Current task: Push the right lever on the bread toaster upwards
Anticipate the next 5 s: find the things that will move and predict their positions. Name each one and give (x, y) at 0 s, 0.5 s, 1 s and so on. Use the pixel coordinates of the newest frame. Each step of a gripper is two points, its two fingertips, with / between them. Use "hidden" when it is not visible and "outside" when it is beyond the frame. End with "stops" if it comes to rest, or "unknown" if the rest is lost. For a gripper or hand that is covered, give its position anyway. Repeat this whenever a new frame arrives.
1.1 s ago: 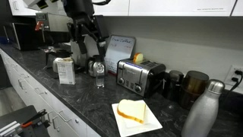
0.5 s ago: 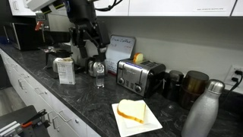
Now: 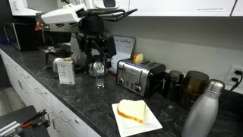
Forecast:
gripper: (108, 68)/(91, 64) (112, 70)/(95, 64) (112, 70)/(98, 62) (126, 72)/(117, 59) (126, 71)/(119, 57) (127, 70)/(120, 56) (128, 78)/(124, 62) (129, 85)/(127, 72) (128, 85)/(128, 81) (132, 84)/(132, 83) (133, 87)/(133, 87)

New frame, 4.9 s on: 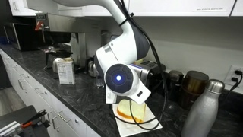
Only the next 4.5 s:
gripper: (133, 86)/(133, 86) (135, 89)/(135, 89) (139, 87)/(139, 87) (140, 87)/(140, 87) (141, 86)/(141, 85) (142, 75)/(142, 75) (140, 73)/(140, 73) (132, 75)/(131, 73) (131, 81)/(126, 71) (129, 85)/(121, 70)

